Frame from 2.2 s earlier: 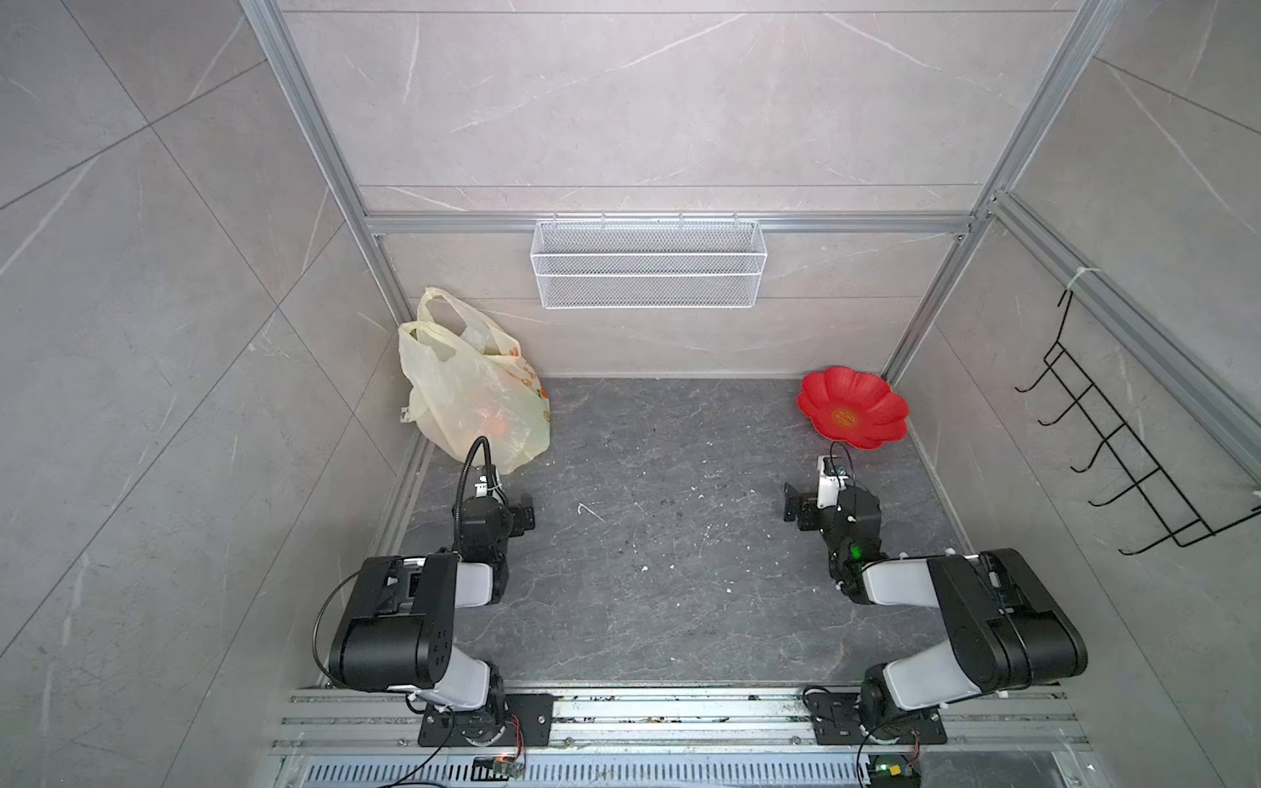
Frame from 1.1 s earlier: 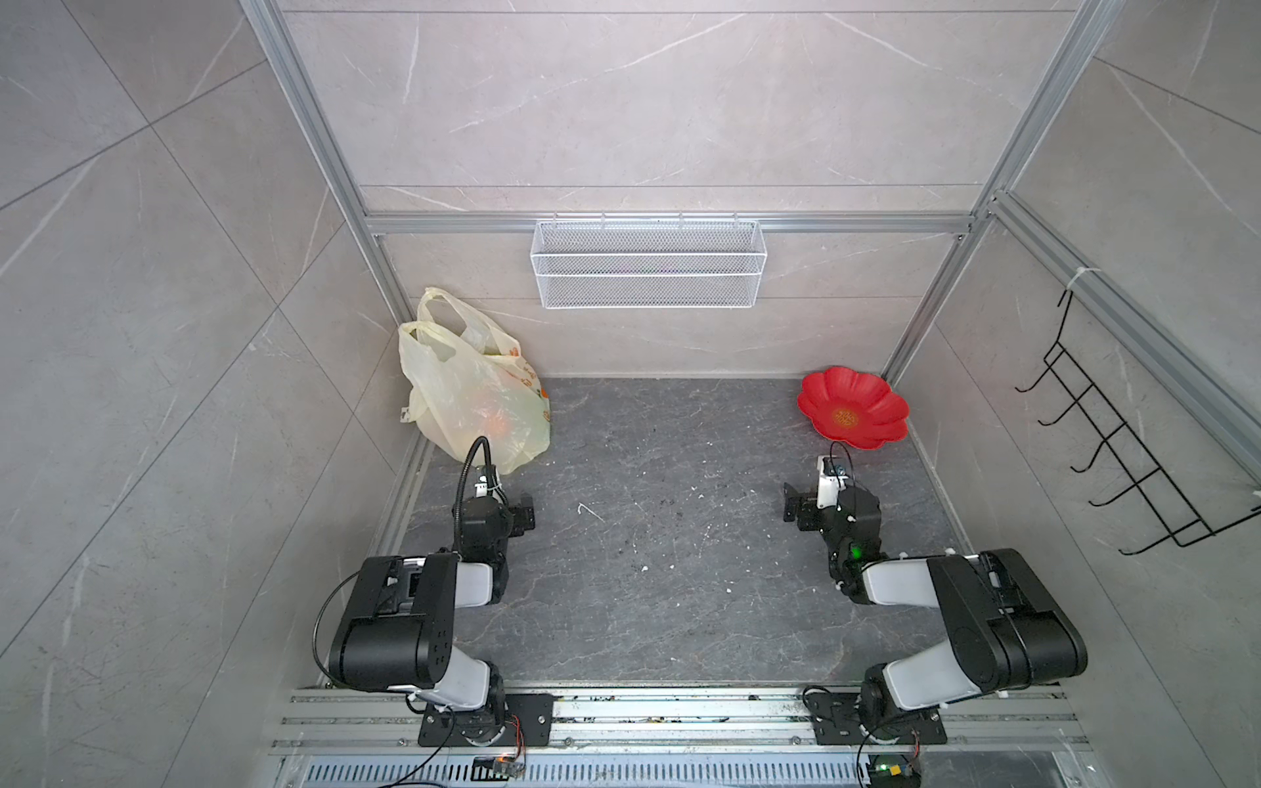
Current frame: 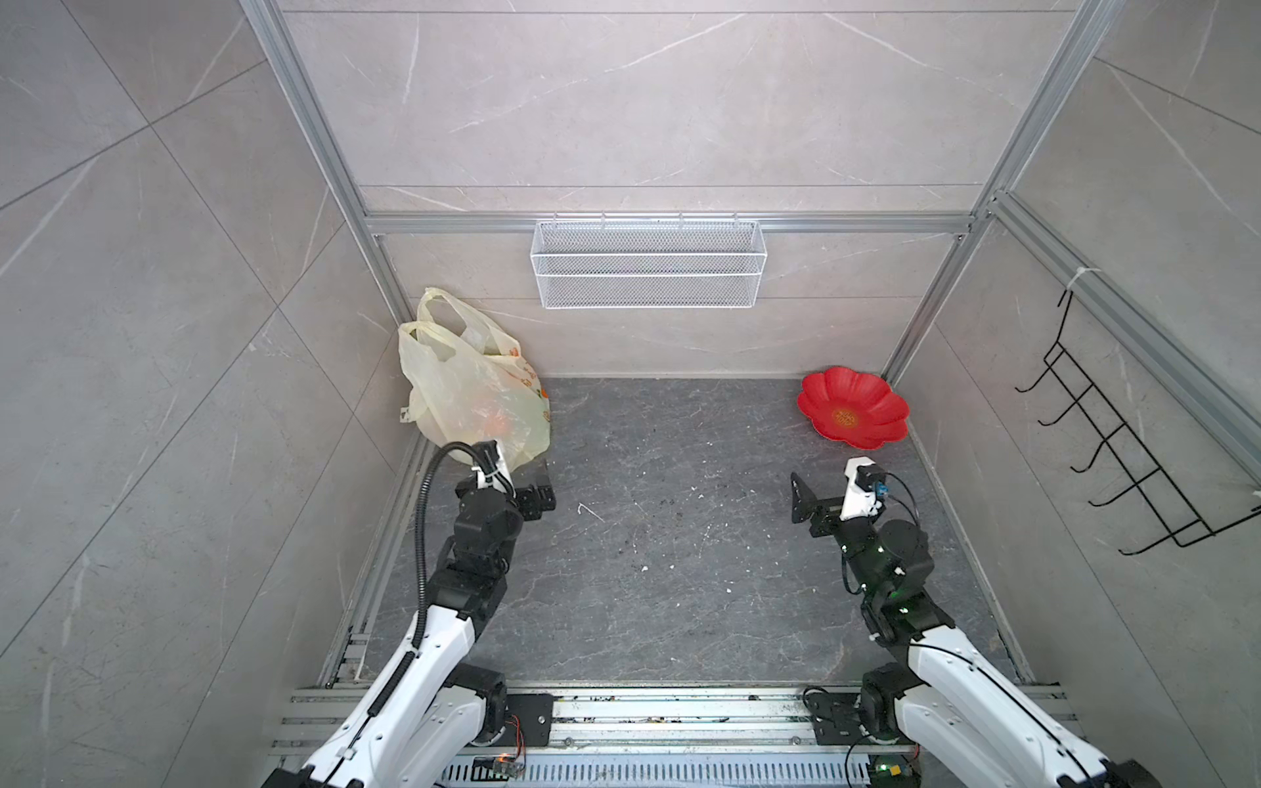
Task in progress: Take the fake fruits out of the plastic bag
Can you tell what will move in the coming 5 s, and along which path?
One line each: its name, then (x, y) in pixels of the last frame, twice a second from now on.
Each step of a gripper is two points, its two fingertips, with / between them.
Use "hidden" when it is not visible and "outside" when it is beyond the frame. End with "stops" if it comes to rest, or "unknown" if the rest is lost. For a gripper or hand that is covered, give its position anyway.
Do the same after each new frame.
pale yellow plastic bag: (475, 390) (475, 390) (477, 390) (480, 390) (490, 385) (522, 394) (573, 449) (598, 491) (600, 498) stops
left gripper: (546, 479)/(512, 479) (496, 392)/(473, 375) (473, 360)/(454, 343) (461, 345)/(446, 332) (488, 344)/(476, 334) (559, 370)/(550, 363) (645, 459)/(637, 454) (672, 512)/(658, 503) (609, 441)/(588, 432) (564, 427)/(550, 420) (535, 456)/(530, 448)
right gripper: (794, 475)/(824, 479) (827, 476)/(853, 490) (826, 483)/(849, 498) (817, 489)/(838, 504) (815, 488)/(835, 503) (816, 483)/(832, 500) (800, 473)/(812, 495) (748, 463)/(762, 492) (688, 484)/(708, 522) (674, 493)/(686, 521) (684, 507)/(686, 520)

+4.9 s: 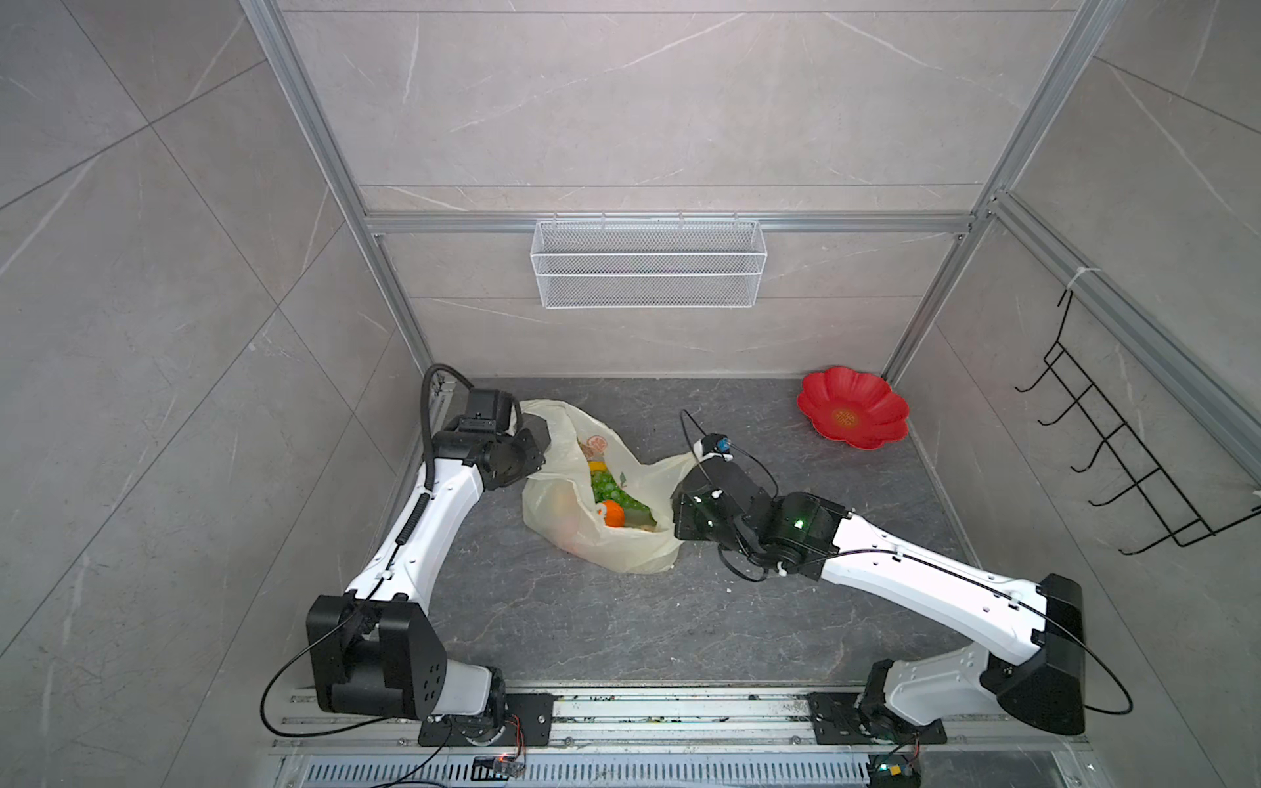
pale yellow plastic bag: (603, 494) (609, 512) (599, 516) (598, 517) (603, 505) (610, 467) (616, 500) stops
yellow banana: (593, 471) (579, 477) (575, 481) (574, 480) (575, 479) hidden (569, 487) (571, 499) (578, 513) stops
green grapes: (619, 496) (603, 489) (597, 491) (595, 491) (595, 492) hidden (603, 475) (603, 478) stops
left gripper: (540, 437)/(534, 429) (522, 508)/(518, 500) (516, 508)/(508, 492) (543, 489)/(530, 471) (559, 470)/(549, 456) (541, 419)/(537, 411) (545, 504)/(541, 496) (550, 521)/(546, 513) (568, 538)/(564, 530) stops
right gripper: (676, 496)/(678, 510) (705, 536)/(707, 548) (678, 558)/(680, 569) (670, 569)/(672, 581) (676, 529)/(678, 541) (694, 410)/(696, 420) (712, 503)/(714, 513) (732, 486)/(738, 511) (692, 474)/(701, 508) (638, 479)/(647, 514) (628, 453)/(647, 492)

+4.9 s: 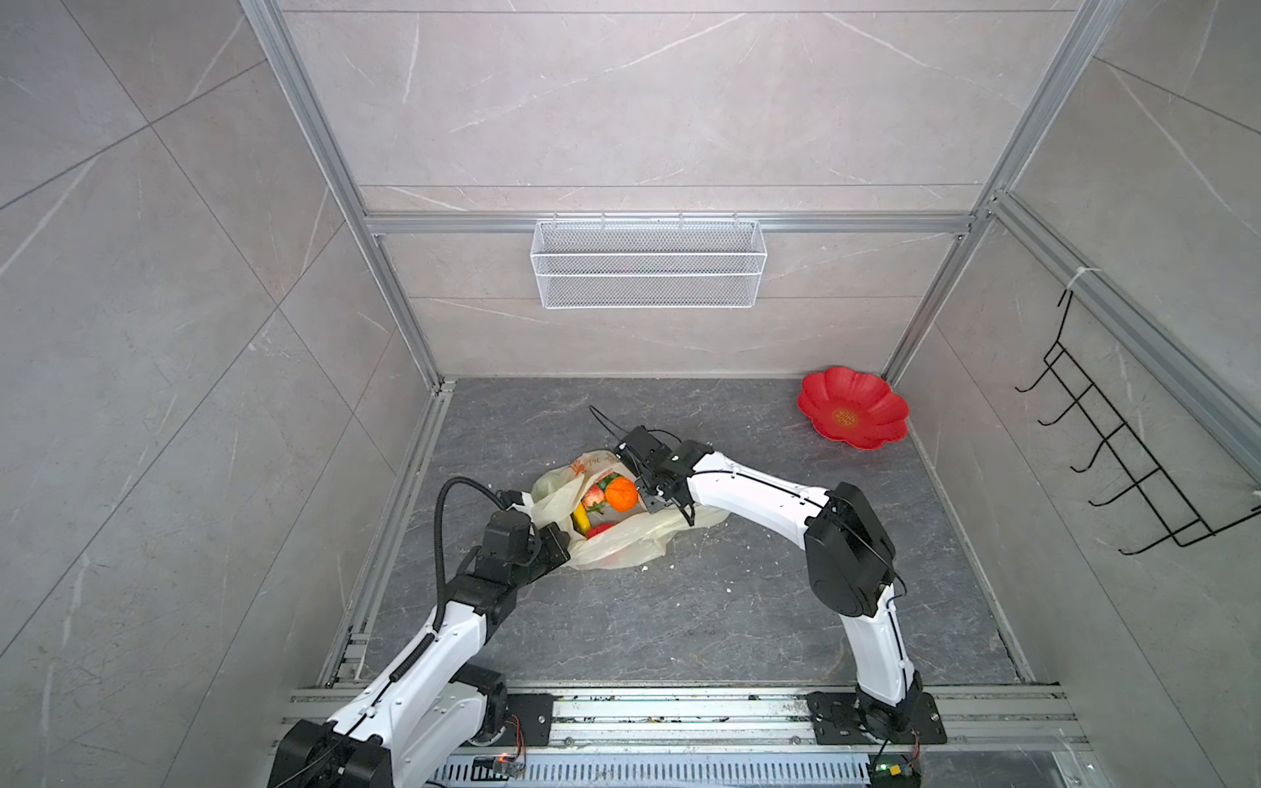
pale yellow plastic bag: (621, 510) (617, 501) (625, 505) (628, 506) (628, 506) (627, 506) (618, 500) (590, 481) stops
red apple: (601, 532) (615, 536) hidden hidden hidden (634, 538) hidden (627, 526) hidden (595, 504) (603, 506)
orange fruit: (621, 494) (623, 494) (632, 499) (628, 500) (628, 500) hidden hidden hidden (596, 477) stops
yellow banana: (581, 518) (577, 512) hidden hidden hidden hidden (591, 502) (576, 489) (554, 498) stops
green grapes: (609, 479) (636, 473) (648, 481) (646, 481) (646, 478) (642, 477) (629, 479) (608, 467) (589, 453) stops
red-yellow peach: (593, 496) (593, 500) hidden hidden hidden hidden (605, 499) (590, 492) (564, 483) stops
left gripper: (569, 544)/(565, 536) (550, 549)/(543, 541) (552, 552)/(543, 542) (564, 532)/(548, 512) (620, 512)/(606, 496) (606, 504)/(594, 494) (573, 482)/(566, 476) (516, 473)/(512, 465) (522, 509)/(520, 496) (524, 520)/(531, 487) (524, 528)/(538, 483)
right gripper: (621, 455)/(642, 500) (669, 442)/(672, 452) (688, 439)/(690, 449) (688, 439)/(690, 449) (688, 439)/(690, 449) (688, 440)/(690, 450) (679, 435)/(681, 445) (634, 411)/(638, 421) (626, 414)/(629, 424) (640, 443)/(643, 453) (661, 468)/(663, 478)

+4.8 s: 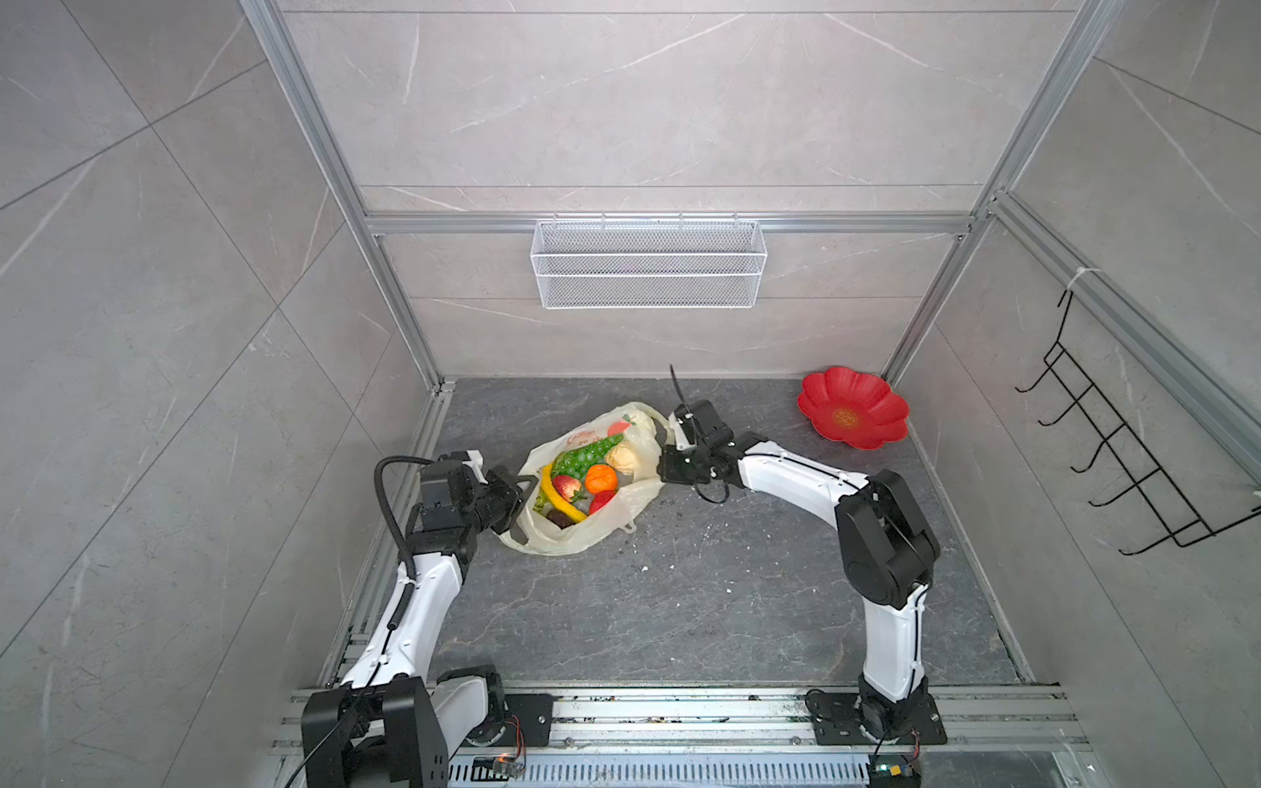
red flower-shaped bowl: (853, 406) (853, 406) (853, 406) (853, 406) (853, 406) (853, 406) (853, 406) (853, 406) (850, 406) (839, 416) (819, 449)
left gripper: (522, 528)/(534, 481) (526, 528)/(542, 485) (530, 530)/(547, 490) (534, 535)/(548, 496) (535, 540)/(548, 502) stops
right gripper: (660, 461)/(662, 471) (663, 476)/(665, 486) (652, 499)/(657, 514) (630, 529)/(641, 553) (638, 519)/(651, 550) (727, 450)/(737, 477) (822, 431)/(833, 450) (842, 429)/(849, 447) (852, 429)/(856, 445) (850, 441)/(854, 453) (844, 484)/(848, 496)

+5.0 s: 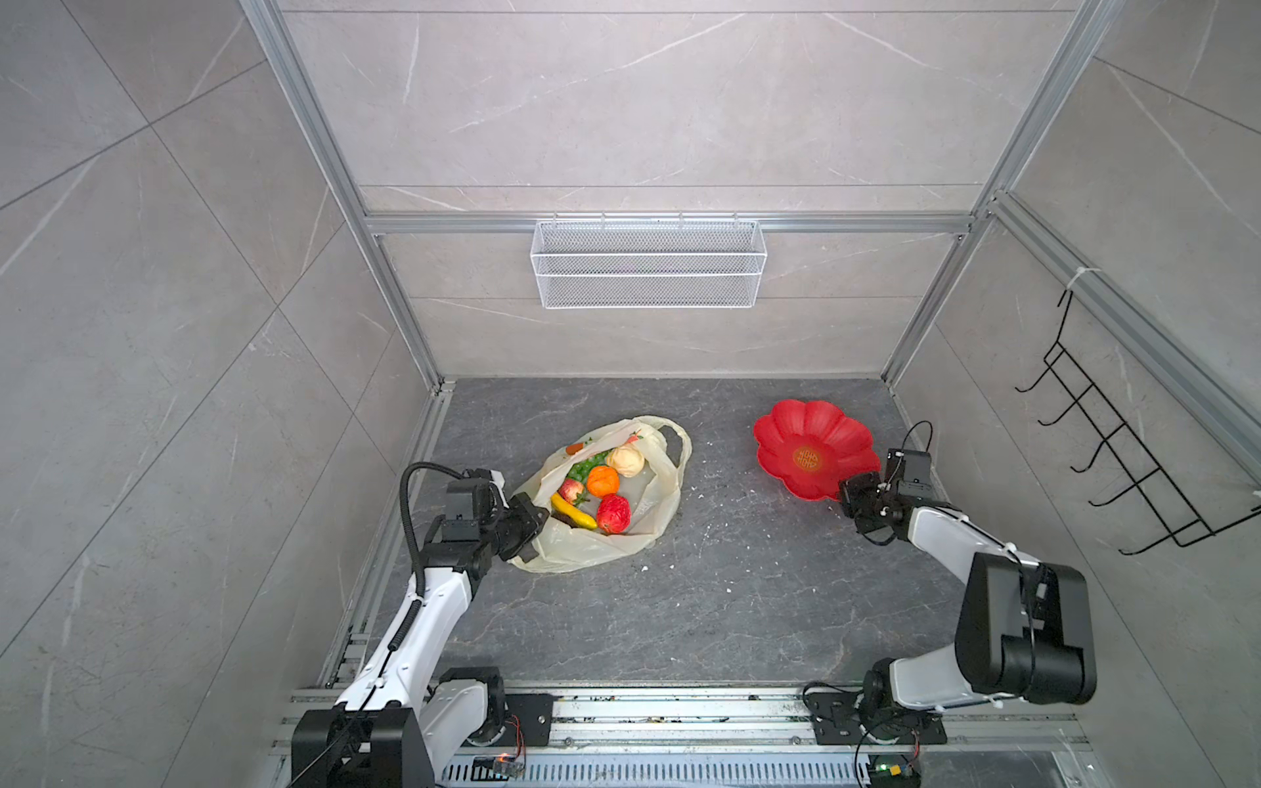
red flower-shaped bowl: (818, 451) (759, 504) (731, 560) (721, 576) stops
right gripper: (843, 487)/(847, 498) (807, 529)/(811, 539) (786, 576)/(790, 585) (776, 584)/(780, 593) (781, 564)/(791, 585) (726, 515)/(735, 544) (637, 497)/(647, 530) (583, 527)/(595, 561) (588, 522)/(605, 556) (613, 483)/(634, 516) (603, 486)/(640, 519)

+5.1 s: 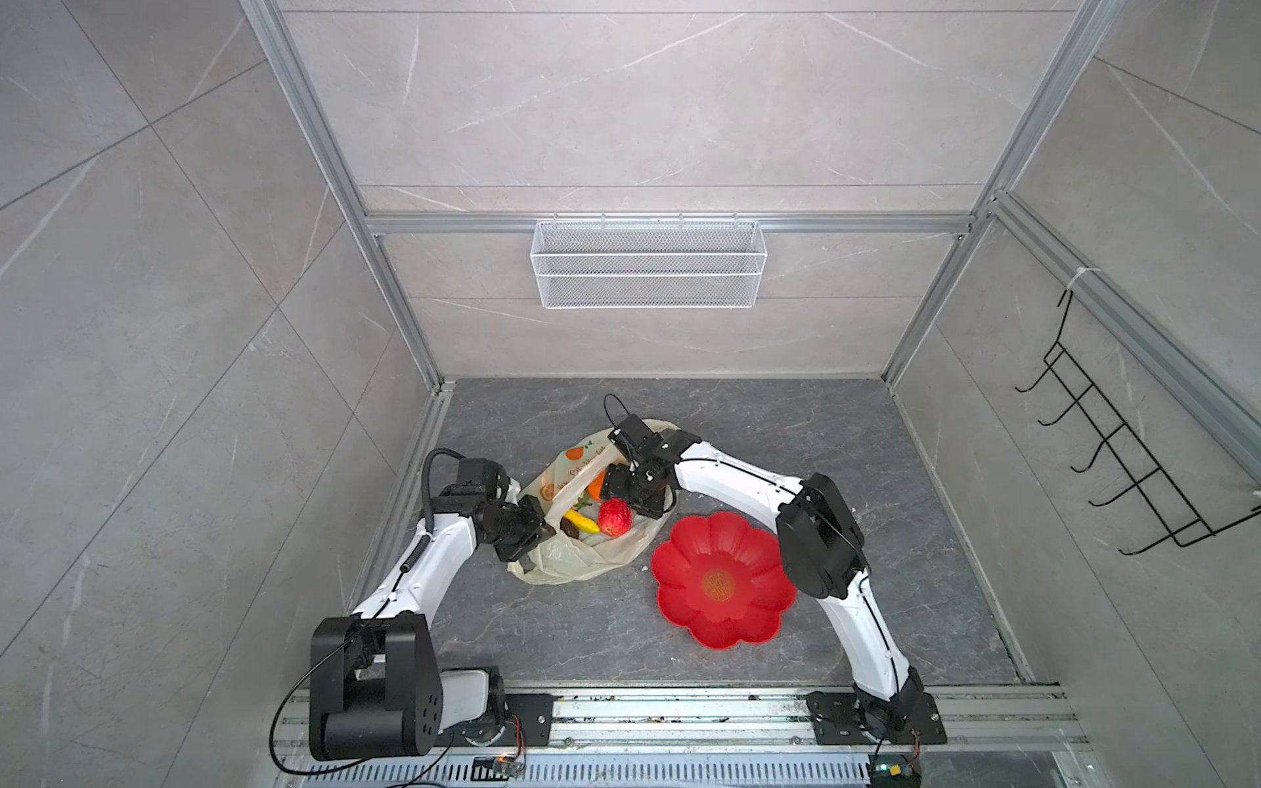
red apple: (615, 518) (615, 518) (615, 518) (611, 517) (623, 516) (692, 532) (717, 532) (709, 538) (705, 545) (709, 554) (711, 559)
right gripper: (603, 487)/(640, 518) (599, 491)/(640, 518) (597, 492)/(638, 516) (593, 498)/(634, 515) (609, 504)/(634, 524) (680, 534)/(703, 550) (701, 540)/(733, 536) (694, 546)/(727, 538) (690, 549)/(725, 541) (690, 547)/(729, 544) (678, 529)/(720, 529)

